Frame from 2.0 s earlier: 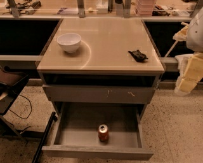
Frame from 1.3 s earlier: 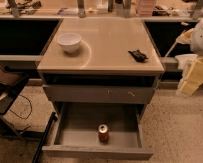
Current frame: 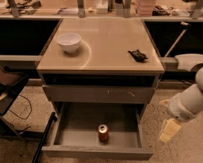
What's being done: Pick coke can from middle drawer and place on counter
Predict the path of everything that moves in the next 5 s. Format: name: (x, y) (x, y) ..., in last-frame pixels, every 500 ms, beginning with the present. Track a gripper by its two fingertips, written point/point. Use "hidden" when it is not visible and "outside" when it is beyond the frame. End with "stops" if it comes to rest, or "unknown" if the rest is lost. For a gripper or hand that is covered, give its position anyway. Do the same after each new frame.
robot gripper with yellow fingers: (161, 141)/(160, 103) (160, 145)/(158, 106) (152, 144)/(152, 105) (140, 139)/(142, 102) (131, 141)/(135, 103) (125, 146)/(130, 106) (113, 148)/(122, 110) (113, 145)/(124, 108) (112, 142)/(125, 107) (110, 138)/(126, 107) (108, 135)/(127, 106)

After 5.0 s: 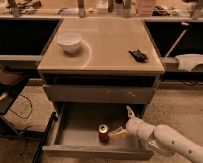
robot gripper with yellow fingers: (108, 135)/(127, 106) (100, 140)/(119, 111) (97, 140)/(117, 112) (98, 140)/(118, 113) (99, 142)/(119, 116) (99, 144)/(118, 117) (97, 145)/(114, 116) (93, 145)/(109, 117) (94, 142)/(106, 120) (96, 139)/(103, 123) (98, 137)/(104, 124)

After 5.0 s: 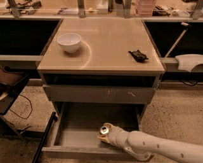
red coke can: (105, 133) (103, 135) (101, 132) (100, 127) (100, 122) (107, 95) (108, 58) (106, 47) (119, 43) (133, 42) (118, 37)
robot gripper with yellow fingers: (98, 137)/(104, 124) (95, 141)/(100, 125) (93, 139)/(98, 122) (91, 135)/(97, 116) (88, 130)/(95, 110) (94, 104)/(101, 82) (97, 69)/(105, 41) (93, 57)/(103, 28) (108, 50)/(115, 25) (124, 46)/(128, 27) (110, 40)/(114, 23)

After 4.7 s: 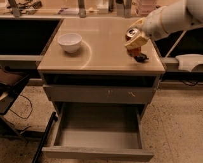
red coke can: (134, 42) (110, 35) (91, 29) (84, 25) (95, 22) (103, 19) (107, 22) (103, 29) (103, 34) (104, 40) (104, 46)
robot gripper with yellow fingers: (125, 46)/(129, 28) (102, 37)/(106, 20) (85, 31)/(88, 15) (78, 26)/(81, 11) (89, 22)/(92, 8) (97, 19)/(100, 5) (100, 24)/(102, 7) (98, 32)/(99, 15) (97, 36)/(99, 20) (98, 41)/(100, 26) (99, 46)/(102, 32)

